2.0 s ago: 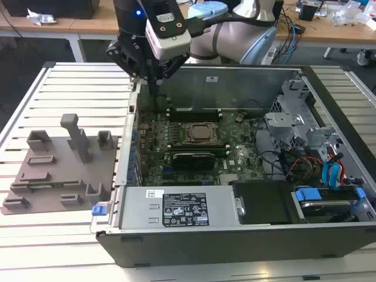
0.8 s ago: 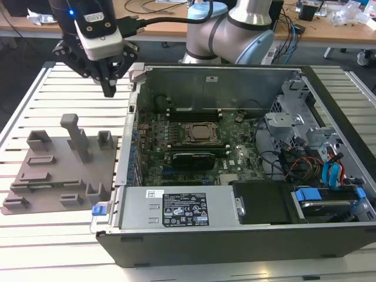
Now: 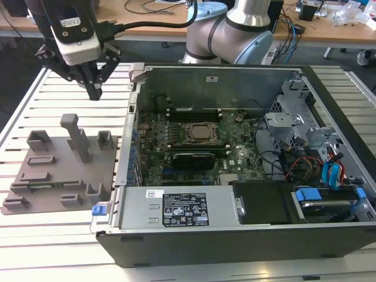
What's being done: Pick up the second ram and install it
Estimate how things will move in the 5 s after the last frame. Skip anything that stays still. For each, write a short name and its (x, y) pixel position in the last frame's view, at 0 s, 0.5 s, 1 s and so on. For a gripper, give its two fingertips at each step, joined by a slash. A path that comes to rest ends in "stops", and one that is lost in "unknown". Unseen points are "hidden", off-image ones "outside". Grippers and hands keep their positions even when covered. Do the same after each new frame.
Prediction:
gripper: (96, 99)/(95, 99) (86, 104)/(86, 104) (70, 108)/(70, 108) (52, 110)/(52, 110) (37, 112)/(36, 112) (33, 114)/(32, 114) stops

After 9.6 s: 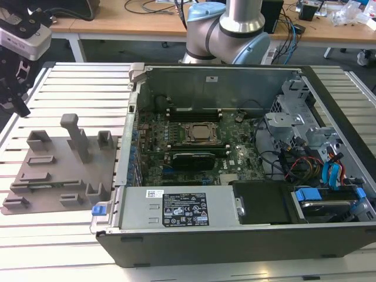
gripper: (27, 114)/(27, 114) (27, 114)/(26, 114) (26, 114)/(26, 114) (25, 115)/(25, 115) (25, 115)/(25, 116) (24, 116)/(24, 116) (25, 114)/(23, 119) (28, 113)/(22, 121) (26, 122)/(20, 130) (30, 129)/(24, 138) (34, 136)/(29, 144)

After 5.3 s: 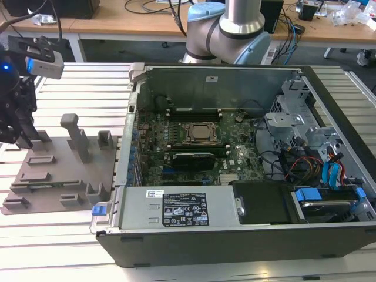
gripper: (36, 138)/(31, 147) (39, 143)/(34, 152) (42, 148)/(38, 157) (46, 153)/(41, 162) (49, 158)/(45, 167) (51, 161)/(47, 169) (52, 165)/(48, 173) (52, 174)/(49, 182) (52, 178)/(49, 187) (52, 181)/(49, 189) (55, 181)/(52, 189)

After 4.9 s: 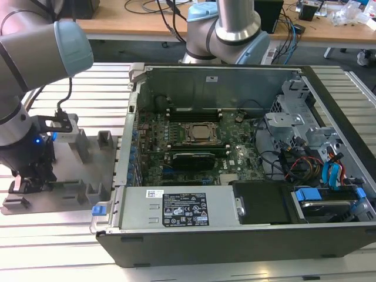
green RAM stick: (47, 186) (47, 186) (47, 185) (48, 184) (48, 184) (46, 182) (43, 178) (39, 173) (36, 169) (31, 164) (26, 157)
gripper: (54, 181)/(51, 189) (54, 181)/(51, 189) (52, 181)/(49, 189) (51, 184)/(50, 186) (50, 184)/(50, 186) (50, 184)/(50, 186) (46, 179)/(46, 181) (43, 174)/(42, 176) (39, 169)/(38, 170) (36, 165)/(35, 167) (33, 161)/(32, 162)

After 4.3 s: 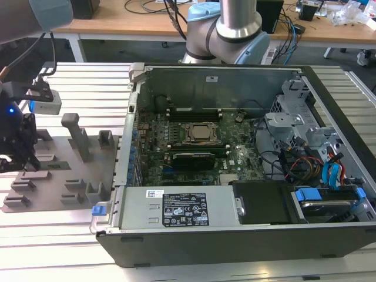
green RAM stick: (34, 166) (28, 160) (23, 153) (17, 146) (12, 140) (14, 133) (21, 127) (29, 122) (36, 116) (61, 116) (86, 116)
gripper: (37, 166)/(36, 168) (34, 163)/(33, 164) (30, 157)/(29, 159) (25, 151)/(25, 153) (18, 142)/(17, 143) (6, 125)/(5, 127) outside (14, 116)/(13, 118) (44, 117)/(43, 119) (66, 118)/(66, 119) (89, 118)/(88, 120)

